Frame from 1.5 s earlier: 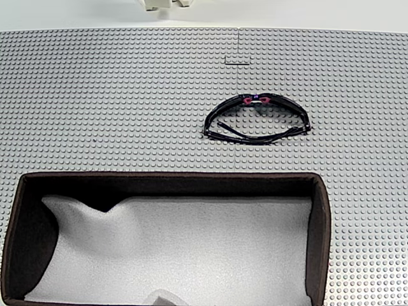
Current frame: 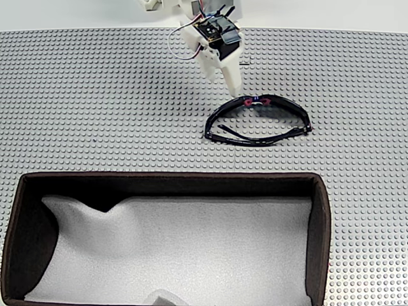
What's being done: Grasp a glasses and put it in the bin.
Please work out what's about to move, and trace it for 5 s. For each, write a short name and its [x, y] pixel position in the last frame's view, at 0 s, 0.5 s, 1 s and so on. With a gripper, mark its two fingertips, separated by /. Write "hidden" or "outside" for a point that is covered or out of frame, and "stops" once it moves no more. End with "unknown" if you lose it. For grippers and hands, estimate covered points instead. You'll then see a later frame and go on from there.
black and pink sunglasses: [258, 120] [263, 127] [263, 125] [250, 132] [214, 163] [173, 196] [159, 213] [157, 233] [157, 237] stops
white robot gripper: [235, 96]/[212, 82] [242, 110]/[218, 94] [239, 119]/[220, 108] [215, 128]/[207, 122] [183, 139]/[178, 135] [144, 161]/[143, 157] [144, 172]/[140, 165] [133, 125]/[124, 126] outside outside outside

